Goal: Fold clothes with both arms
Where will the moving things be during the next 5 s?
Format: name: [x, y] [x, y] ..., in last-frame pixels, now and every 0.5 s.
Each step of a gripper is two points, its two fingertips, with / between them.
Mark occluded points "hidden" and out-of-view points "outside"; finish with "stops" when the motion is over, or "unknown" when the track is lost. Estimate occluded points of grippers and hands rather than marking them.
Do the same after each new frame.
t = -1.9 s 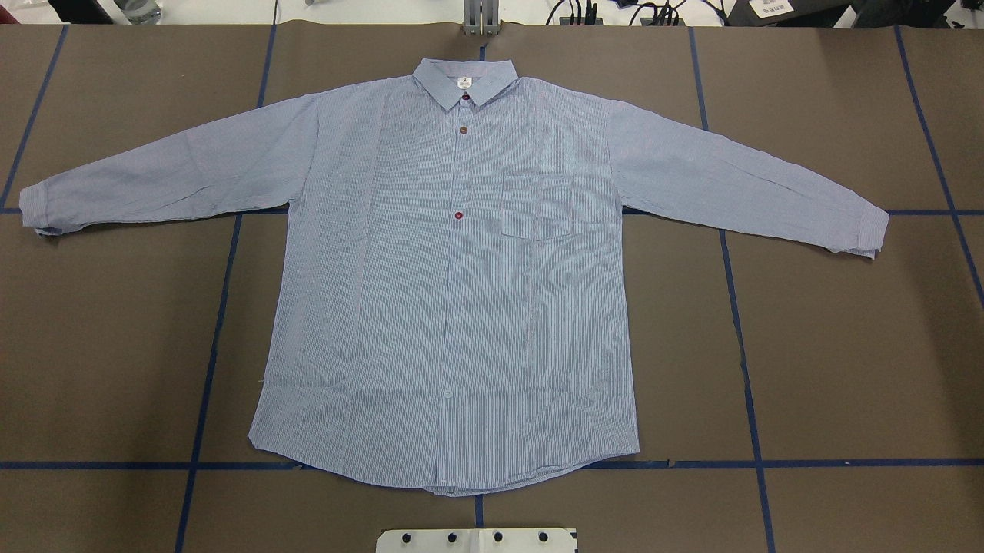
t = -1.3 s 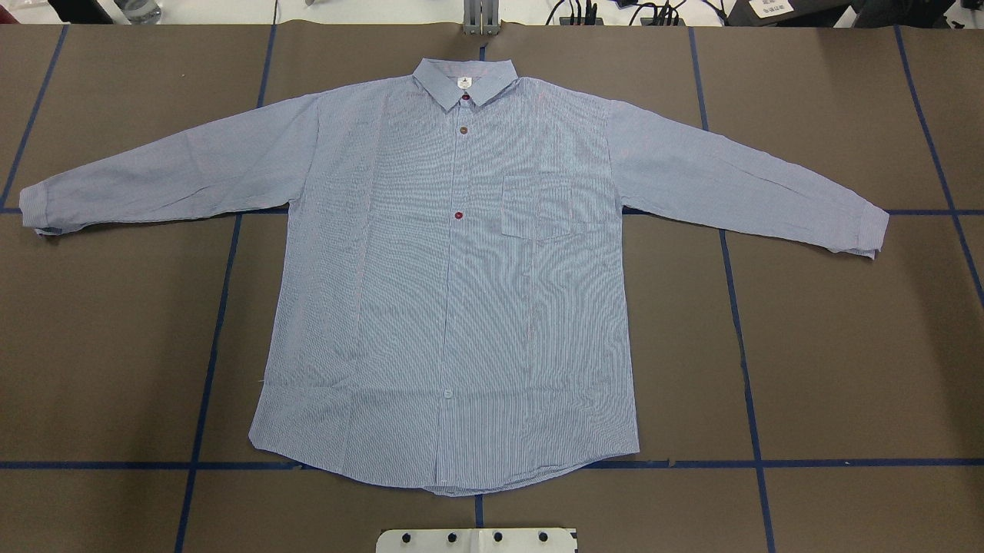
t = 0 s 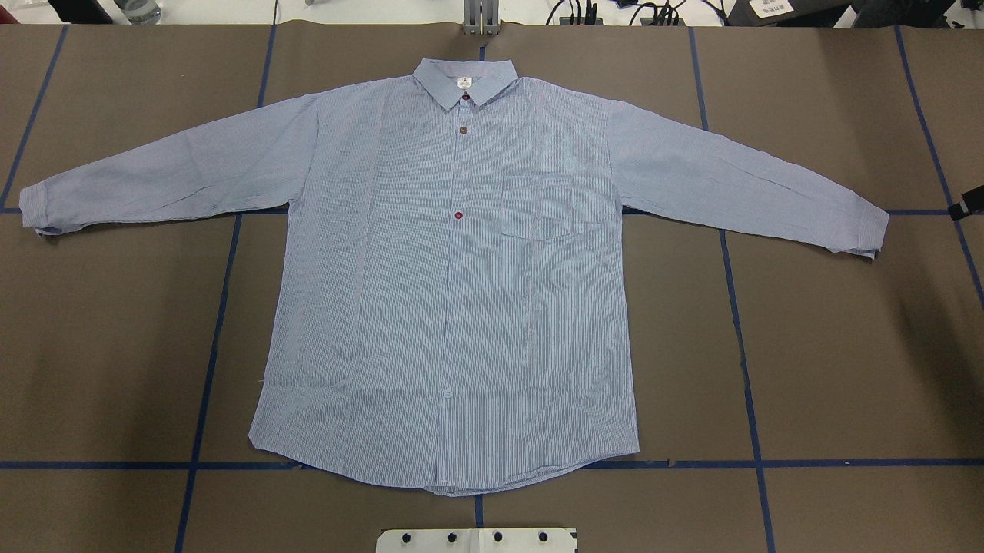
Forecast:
robot's right gripper: [956, 214]/outside [898, 217]/[943, 209] [863, 222]/[908, 215] [848, 236]/[893, 231] [852, 243]/[893, 239] [857, 246]/[891, 243] [853, 246]/[886, 243] [855, 247]/[877, 245] [867, 244]/[869, 243] [863, 217]/[865, 216] [772, 146]/[774, 145]

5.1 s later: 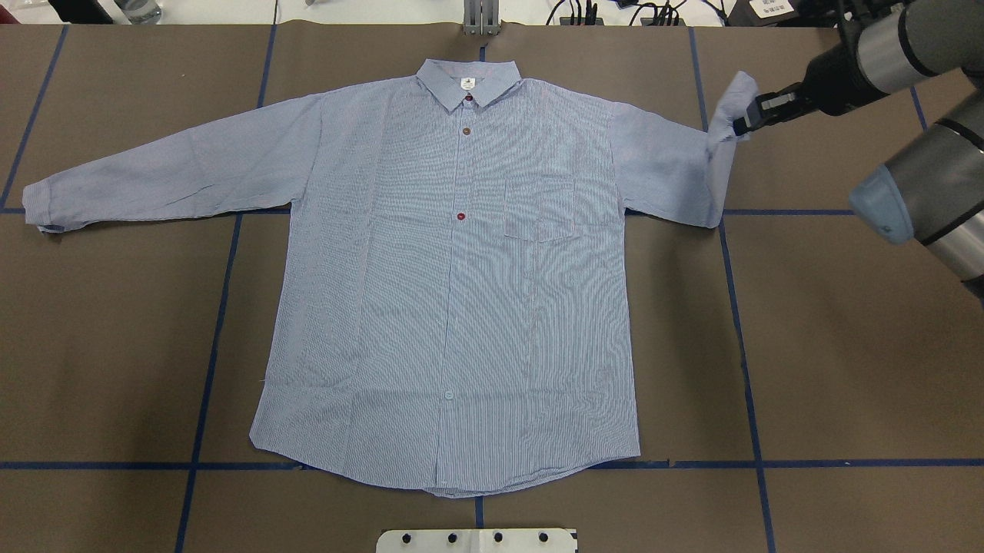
robot's left gripper: outside outside outside outside outside outside outside outside outside outside/[42, 170] [21, 192]/[58, 187]
robot's right gripper: [732, 127]/[734, 127] [586, 76]/[588, 75] [470, 81]/[473, 81] [433, 132]/[435, 131] [391, 154]/[395, 152] [326, 167]/[372, 152] [339, 166]/[400, 153] [440, 162]/[507, 156] [522, 151]/[590, 154] [536, 152]/[604, 156] [540, 148]/[608, 152]

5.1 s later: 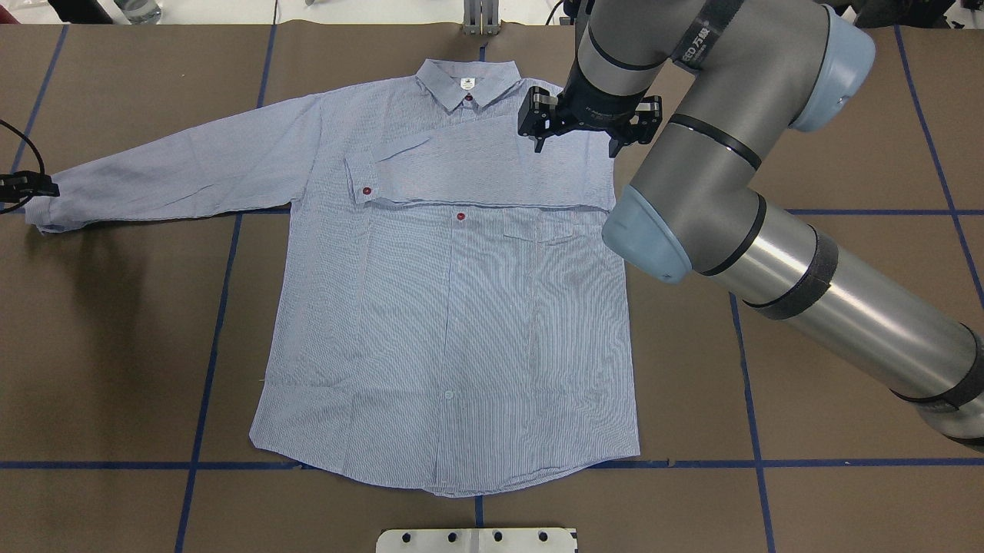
blue striped shirt: [424, 269] [424, 269] [424, 269] [424, 269] [424, 269] [426, 269] [429, 269] [435, 269] [444, 272] [453, 277] [454, 278]
robot's left gripper: [18, 196]/[56, 190] [10, 203]/[46, 198] [11, 204]/[43, 199] [16, 203]/[41, 199] [28, 200]/[34, 198] [40, 189]/[40, 189] [49, 135]/[49, 135] [136, 46]/[136, 46] [308, 42]/[308, 42] [392, 61]/[392, 61] [416, 69]/[417, 69]
robot's right gripper: [540, 148]/[608, 152] [541, 146]/[609, 151] [540, 146]/[608, 150] [542, 146]/[610, 150] [546, 145]/[614, 149] [551, 144]/[619, 149] [610, 171]/[678, 176] [699, 201]/[768, 196] [749, 202]/[819, 192] stops

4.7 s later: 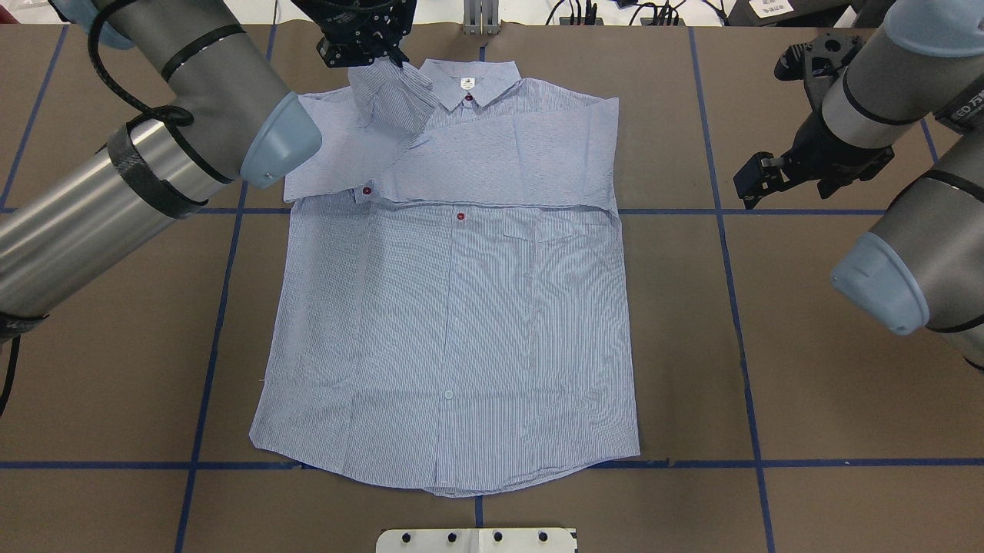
robot's left gripper: [402, 61]/[403, 61] [424, 79]/[424, 78] [445, 110]/[445, 110] [485, 149]/[485, 149] [509, 159]/[509, 159] [537, 165]/[543, 163] [537, 161]/[579, 145] [486, 179]/[537, 159] [398, 192]/[455, 172] [340, 206]/[399, 189] [339, 203]/[399, 186]
robot's right gripper: [748, 203]/[817, 193] [747, 203]/[816, 193] [747, 203]/[815, 192] [748, 203]/[816, 194] [747, 203]/[816, 194] [746, 202]/[815, 193] [747, 199]/[816, 190] [736, 199]/[806, 192] [674, 260]/[736, 263] [636, 346]/[696, 352] [617, 398]/[676, 403]

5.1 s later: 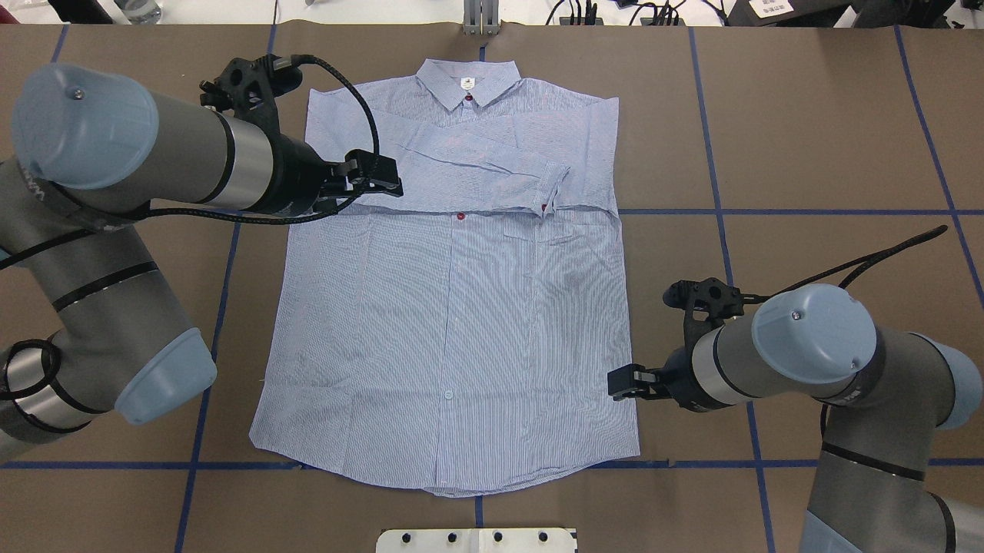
robot's right gripper: [616, 406]/[674, 411] [610, 435]/[664, 437] [609, 452]/[660, 452] [605, 460]/[654, 460] [600, 461]/[646, 461] [605, 461]/[650, 461] [609, 460]/[650, 460] [617, 460]/[646, 461] [620, 460]/[649, 461] [623, 461]/[647, 461] [631, 461]/[631, 461]

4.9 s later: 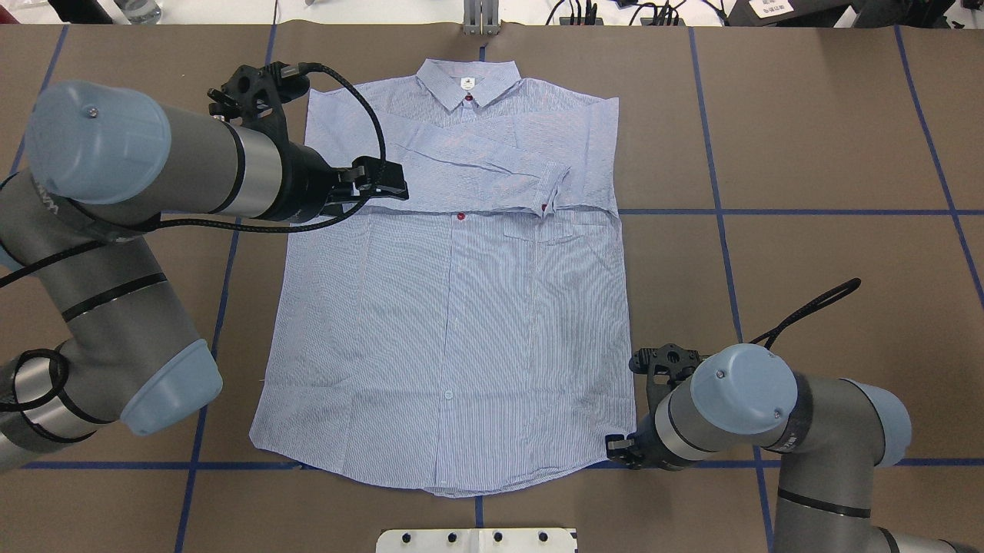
robot's left gripper: [344, 207]/[404, 192] [343, 208]/[403, 193] [323, 220]/[382, 205] [254, 275]/[312, 261] [221, 346]/[277, 332] [245, 418]/[301, 400] [250, 433]/[302, 416] [240, 435]/[290, 419] [242, 435]/[287, 420] [247, 434]/[284, 422] [254, 434]/[281, 424]
robot's right gripper: [630, 462]/[635, 462] [629, 457]/[629, 457] [627, 440]/[627, 440] [627, 415]/[627, 415] [623, 403]/[623, 403] [617, 401]/[617, 401] [617, 401]/[617, 401] [618, 399]/[618, 399] stops

